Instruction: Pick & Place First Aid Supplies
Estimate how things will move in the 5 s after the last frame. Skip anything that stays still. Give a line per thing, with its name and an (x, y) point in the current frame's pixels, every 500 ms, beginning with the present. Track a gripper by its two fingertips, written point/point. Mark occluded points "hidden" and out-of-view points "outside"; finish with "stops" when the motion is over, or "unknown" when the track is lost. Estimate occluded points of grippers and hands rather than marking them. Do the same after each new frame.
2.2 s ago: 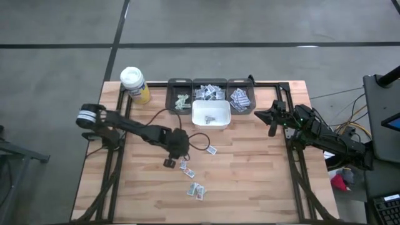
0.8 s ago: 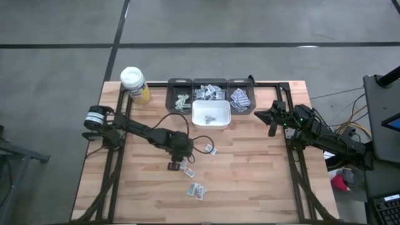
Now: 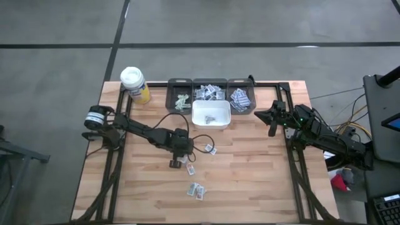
small white first aid packet: (183, 159) (181, 158) (192, 147) (205, 130) (209, 108) hidden hidden hidden hidden (208, 119) (208, 119)
robot's left gripper: (186, 153)/(186, 153) (186, 152)/(186, 152) (189, 146)/(189, 146) (204, 114)/(204, 114) (205, 102)/(205, 102) (213, 105)/(213, 105) (205, 111)/(205, 111) (205, 115)/(206, 115) (217, 123)/(219, 125) (214, 138)/(216, 140) (209, 144)/(212, 145)

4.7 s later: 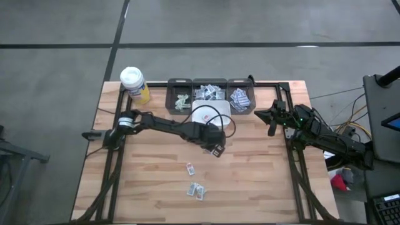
robot's left gripper: (211, 142)/(214, 144) (209, 144)/(212, 146) (208, 146)/(210, 148) (204, 148)/(207, 149) (204, 146)/(204, 146) (234, 123)/(234, 123) (212, 109)/(212, 109) (210, 109)/(210, 109) (210, 111)/(211, 112) (218, 115)/(221, 116) (204, 149)/(206, 153)

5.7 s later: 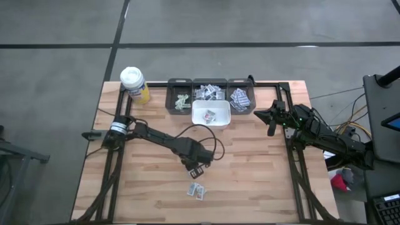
small white first aid packet: (191, 169) (191, 168) (191, 167) hidden hidden hidden hidden hidden hidden hidden (210, 116)
robot's left gripper: (190, 162)/(192, 166) (189, 163)/(191, 167) (188, 165)/(188, 165) (205, 161)/(205, 161) (219, 123)/(219, 123) (208, 112)/(208, 112) (209, 109)/(209, 109) (209, 111)/(209, 111) (209, 116)/(209, 116) (210, 110)/(212, 111) (209, 146)/(210, 149)

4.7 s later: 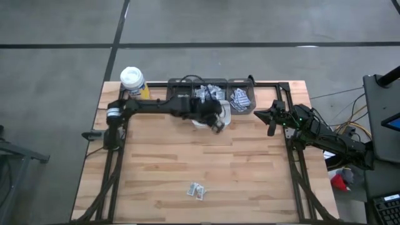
small white first aid packet: (193, 189) (193, 189) (193, 189) (193, 189) (194, 189) (197, 187) (193, 184) (186, 181) hidden hidden hidden
small white first aid packet: (200, 193) (200, 193) (200, 193) (200, 192) (201, 191) (202, 190) (198, 189) (191, 187) stops
robot's left gripper: (214, 116)/(216, 118) (206, 155)/(207, 158) (203, 178)/(202, 180) (195, 183)/(195, 186) (195, 184)/(194, 187) (192, 184)/(192, 184) (190, 183)/(190, 183) (183, 172)/(183, 172) (202, 130)/(202, 130) (212, 108)/(212, 108) (211, 109)/(211, 109)

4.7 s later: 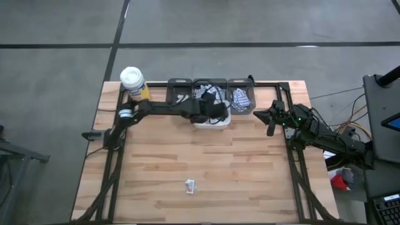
robot's left gripper: (210, 104)/(210, 104) (211, 112)/(211, 112) (210, 112)/(210, 112) (214, 110)/(217, 112) (215, 150)/(216, 154) (201, 177)/(201, 181) (195, 180)/(196, 183) (195, 180)/(196, 184) (194, 183)/(194, 185) (195, 182)/(195, 182) (197, 175)/(197, 176)

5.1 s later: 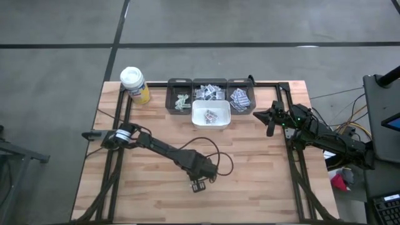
small white first aid packet: (194, 184) hidden hidden hidden hidden hidden hidden hidden (194, 173) hidden hidden
robot's left gripper: (198, 176)/(198, 176) (195, 174)/(195, 174) (197, 173)/(197, 176) (197, 173)/(197, 177) (195, 174)/(195, 177) (196, 175)/(196, 175) (197, 168)/(197, 168) (200, 160)/(200, 160) (200, 164)/(200, 165) (196, 166)/(197, 170) (196, 166)/(197, 170)

